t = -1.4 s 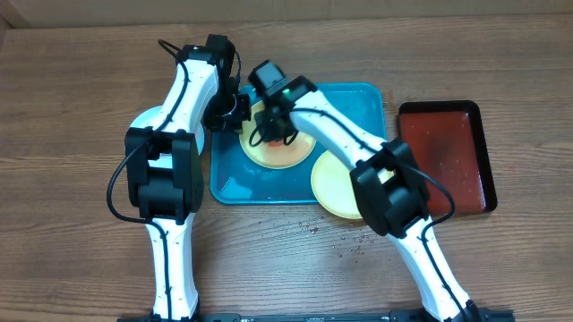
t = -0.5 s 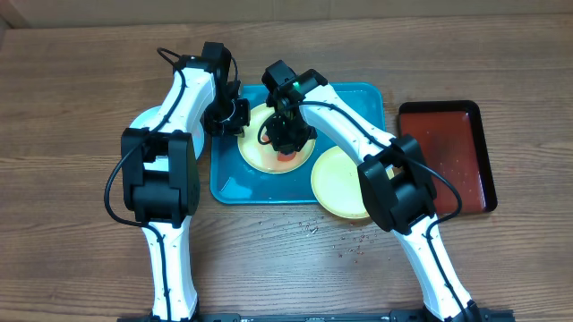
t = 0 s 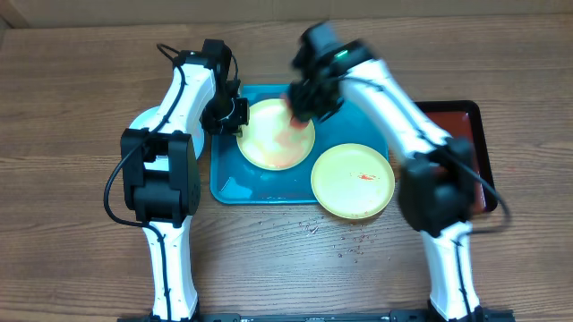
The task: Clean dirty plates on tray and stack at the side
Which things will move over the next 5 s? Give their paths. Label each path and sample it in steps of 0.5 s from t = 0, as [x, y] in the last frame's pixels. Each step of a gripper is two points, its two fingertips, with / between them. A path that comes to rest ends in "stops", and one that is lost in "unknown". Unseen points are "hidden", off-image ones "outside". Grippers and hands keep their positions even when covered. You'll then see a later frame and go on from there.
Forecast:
yellow plate: [276, 134] [267, 113] [258, 91] [246, 76] [222, 86] [198, 96] [182, 111] [171, 129] [164, 140] stops
red sponge with dark scouring side: [296, 111] [325, 100] [355, 90] [378, 81] stops
robot's left gripper: [239, 133]/[239, 133] [209, 97]/[209, 97] [224, 78]/[224, 78] [236, 64]/[236, 64] [240, 73]/[240, 73] [182, 102]/[183, 102] [112, 133]/[112, 132] [129, 158]/[134, 152] [130, 143]/[145, 130] [256, 115]/[276, 113] [305, 151]/[326, 150]
robot's right gripper: [302, 109]/[302, 109] [378, 77]/[378, 77] [378, 87]/[378, 87] stops

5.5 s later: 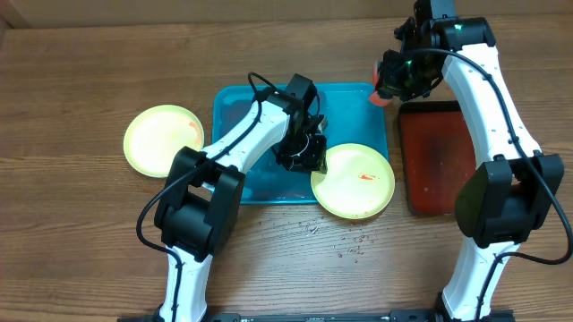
yellow plate: [353, 181] [353, 181] [339, 157] [323, 150] [308, 144] [302, 143] stops
red sponge with dark scouring side: [379, 85] [379, 85] [374, 85] [350, 107] [325, 130] [321, 147] [295, 150] [330, 146] [305, 151] [314, 147] [325, 143]
robot's left gripper: [312, 170]/[325, 170] [315, 176]/[321, 176] [302, 153]/[302, 153] [267, 138]/[267, 138] stops
robot's right gripper: [379, 91]/[380, 91] [379, 90]/[379, 91] [374, 91]/[374, 91] [339, 103]/[340, 103] [319, 132]/[319, 132] [322, 147]/[322, 147] [295, 155]/[295, 155] [335, 145]/[335, 145] [302, 139]/[303, 139] [319, 155]/[319, 155] [309, 131]/[309, 131]

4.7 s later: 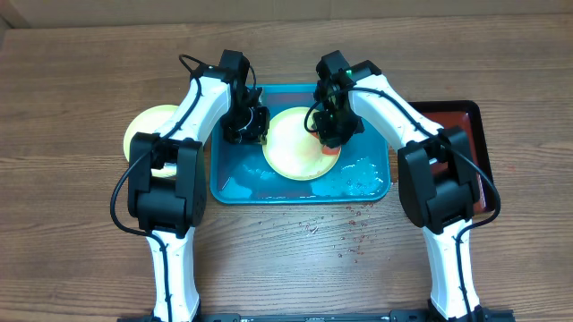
yellow plate: [302, 143] [302, 143] [302, 143] [302, 143] [302, 144] [302, 143] [304, 138] [302, 138] [294, 132] [268, 102] [262, 82]
red sponge with dark scouring side: [326, 142] [325, 144] [324, 146] [318, 151] [309, 157] [307, 158] [328, 134] [322, 105] [343, 92] [351, 93] [355, 92]
robot's left gripper: [265, 142]/[265, 142] [265, 142]/[265, 142] [265, 142]/[265, 142] [264, 142]/[265, 142] [264, 142]/[264, 142] [264, 142]/[264, 142] [266, 142]/[266, 142] [260, 140]/[268, 140] [261, 140]/[262, 140] [223, 95]/[223, 95] [235, 78]/[235, 78]
robot's right gripper: [329, 143]/[330, 143] [290, 144]/[290, 144] [314, 159]/[314, 159] [319, 132]/[319, 132] [286, 157]/[287, 157] [318, 160]/[319, 160] [335, 137]/[336, 137] [320, 95]/[320, 95] [345, 90]/[345, 90] [350, 91]/[350, 91] [355, 90]/[355, 90]

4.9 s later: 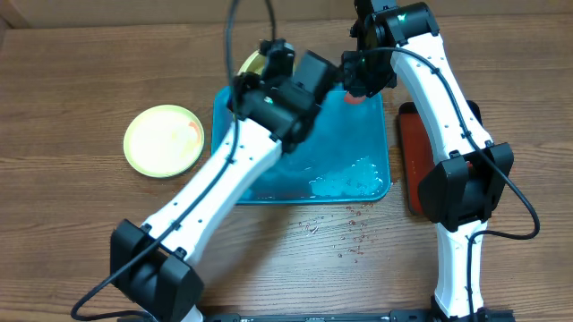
yellow plate: [262, 79] [259, 94] [255, 110] [252, 125] [176, 121] [152, 126] [162, 137] stops
red sponge with dark scouring side: [355, 92] [355, 93] [355, 93] [355, 94] [355, 94] [355, 94] [355, 94] [397, 103] [448, 114] [454, 140] [435, 160]
robot's left gripper: [233, 81]/[234, 81] [230, 70]/[230, 70] [236, 74]/[236, 74] [213, 113]/[213, 113] [131, 122]/[131, 122] [122, 152]/[122, 152] [114, 166]/[132, 151] [121, 136]/[146, 120] [145, 116]/[185, 104] stops
robot's right gripper: [354, 90]/[354, 90] [355, 90]/[355, 90] [355, 91]/[355, 91] [356, 92]/[356, 92] [356, 92]/[356, 92] [356, 92]/[356, 92] [355, 91]/[356, 91] [363, 89]/[364, 89] [466, 96]/[467, 96] [449, 148]/[450, 148] [432, 152]/[447, 157]

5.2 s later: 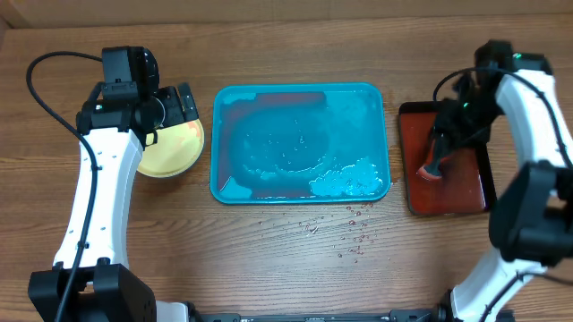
robot's left gripper: [144, 115]/[188, 102] [144, 115]/[188, 102] [144, 115]/[188, 102] [144, 115]/[188, 102] [144, 115]/[188, 102] [144, 115]/[188, 102] [144, 115]/[188, 102] [144, 115]/[188, 102] [136, 119]/[182, 105] [141, 158]/[188, 149] [148, 183]/[197, 180]
robot's right gripper: [429, 135]/[449, 142] [445, 113]/[499, 123] [461, 105]/[522, 111] [436, 97]/[499, 85] [415, 163]/[468, 152] [414, 179]/[464, 172] [410, 183]/[458, 177] stops

